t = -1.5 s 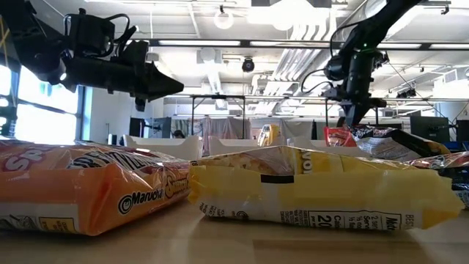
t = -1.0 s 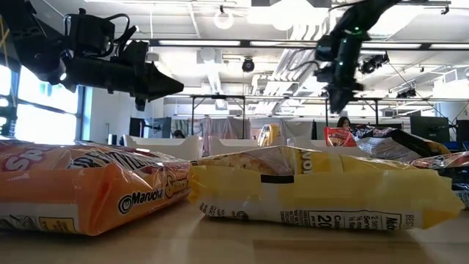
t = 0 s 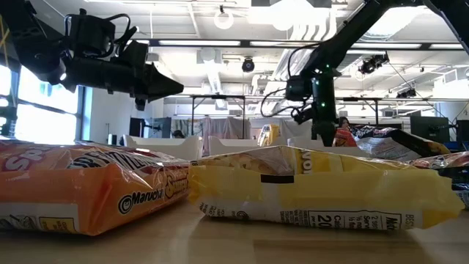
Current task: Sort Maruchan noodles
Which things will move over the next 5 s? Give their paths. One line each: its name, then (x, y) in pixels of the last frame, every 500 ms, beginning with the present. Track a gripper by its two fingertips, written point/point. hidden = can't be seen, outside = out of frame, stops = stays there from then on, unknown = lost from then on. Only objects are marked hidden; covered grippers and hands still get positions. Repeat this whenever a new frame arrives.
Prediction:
robot's left gripper: (183, 90)/(184, 88) (183, 91)/(184, 90) (183, 91)/(184, 90) (183, 91)/(184, 90) (183, 92)/(183, 91) (187, 87)/(187, 86) (151, 116)/(150, 115) (6, 68)/outside outside outside outside
robot's right gripper: (326, 151)/(326, 151) (328, 160)/(328, 160) (333, 159)/(333, 159) (331, 152)/(331, 152) (312, 118)/(312, 118) (291, 81)/(291, 81) stops

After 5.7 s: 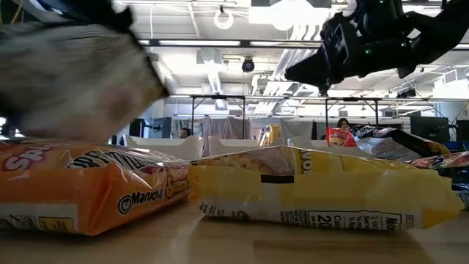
dark brown noodle packet with white label: (77, 82) (150, 65) (164, 69) (170, 67) (181, 58) (213, 68) (210, 76) (209, 76) (207, 77) (207, 84) (229, 156)
robot's left gripper: (131, 27)/(131, 27) (175, 5)/(175, 5) (188, 21)/(188, 21) (193, 28)/(193, 28) (195, 19)/(195, 18) outside (194, 35)/(193, 27) (208, 59)/(209, 53) (202, 70)/(203, 63) (200, 74)/(201, 69) (200, 70)/(200, 70)
robot's right gripper: (285, 70)/(283, 74) (243, 30)/(228, 49) (210, 26)/(191, 48) (199, 39)/(179, 58) (190, 55)/(185, 61) (225, 69)/(223, 72) (220, 75)/(220, 77) (219, 75)/(220, 76) (218, 70)/(219, 72) (217, 64)/(217, 66) (226, 85)/(226, 88)

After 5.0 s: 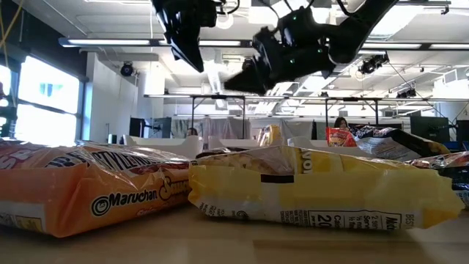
dark brown noodle packet with white label: (229, 156) (229, 156) (230, 156) (238, 148) (249, 120) (245, 79) (240, 42) (236, 14) (234, 11) (232, 8) (236, 27)
robot's left gripper: (200, 70)/(200, 70) (185, 118)/(181, 113) (204, 163)/(205, 166) (217, 149)/(217, 149) (228, 93)/(228, 93) (233, 43)/(233, 43) (233, 6)/(233, 6) outside outside outside (187, 25)/(187, 23)
robot's right gripper: (226, 85)/(226, 88) (247, 103)/(247, 108) (251, 113)/(253, 116) (289, 126)/(283, 126) (288, 109)/(285, 114) (281, 63)/(274, 77) (252, 26)/(244, 41) (256, 1)/(250, 19) outside/(240, 2) outside (248, 21)/(247, 24)

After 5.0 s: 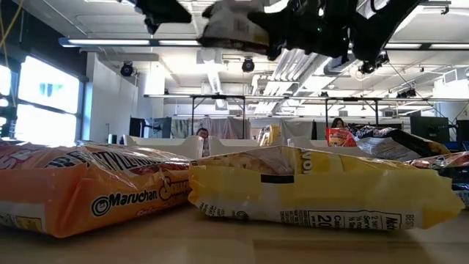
dark brown noodle packet with white label: (236, 26) (233, 52) (232, 57) (231, 55) (199, 65) (159, 97) (154, 119) (152, 128) (147, 128) (141, 128) (136, 129)
white plastic bin: (163, 152) (163, 152) (163, 152) (163, 152) (163, 152) (163, 152) (163, 151) (162, 148) (158, 149) (154, 150) (150, 151)
robot's left gripper: (190, 23)/(190, 20) (200, 46)/(201, 35) (218, 56)/(218, 40) (225, 58)/(225, 49) (202, 61)/(203, 60) (156, 101)/(157, 101) (156, 122)/(156, 122) (153, 131)/(154, 131) (143, 127)/(144, 127) (135, 130)/(136, 129) (135, 130)/(136, 130)
robot's right gripper: (248, 18)/(247, 20) (235, 45)/(234, 47) (234, 43)/(233, 44) (233, 42)/(233, 43) (245, 49)/(244, 53) (261, 91)/(261, 91) stops

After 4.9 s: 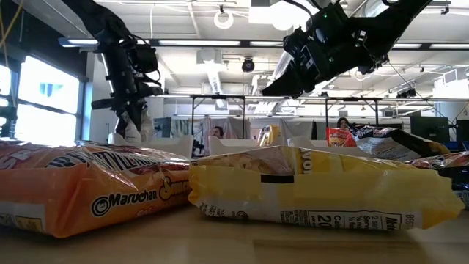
dark brown noodle packet with white label: (137, 128) (132, 134) (142, 137) (166, 136) (185, 137) (198, 138) (206, 137) stops
white plastic bin: (151, 151) (146, 151) (145, 151) (158, 151) (172, 151) (178, 152) (181, 152) stops
white plastic bin: (247, 153) (247, 153) (247, 153) (247, 153) (250, 153) (254, 153) stops
robot's left gripper: (134, 130)/(135, 130) (128, 135)/(129, 135) (137, 146)/(138, 146) (169, 140)/(170, 140) (189, 145)/(190, 145) (200, 141)/(205, 138) (210, 132)/(214, 128) (206, 137)/(208, 136) (212, 124)/(216, 119) (204, 134)/(207, 132) (211, 125)/(215, 121)

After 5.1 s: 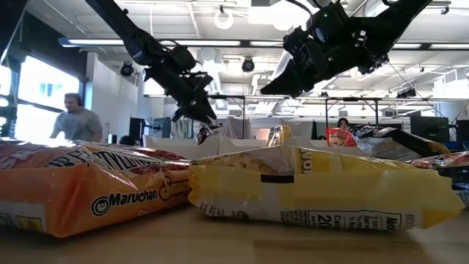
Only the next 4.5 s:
robot's left gripper: (211, 122)/(215, 118) (201, 100)/(202, 99) (192, 128)/(192, 127) (191, 107)/(192, 107) (188, 119)/(188, 119) (192, 114)/(192, 113) (194, 110)/(194, 110) (195, 107)/(195, 107) (197, 101)/(197, 100) (199, 96)/(199, 96)
robot's right gripper: (261, 91)/(261, 91) (261, 92)/(261, 92) (262, 92)/(262, 92) (260, 89)/(260, 89) (260, 92)/(260, 92) (252, 92)/(253, 95) (232, 99)/(233, 102) (228, 85)/(228, 85) (229, 88)/(229, 88) (243, 91)/(243, 91)

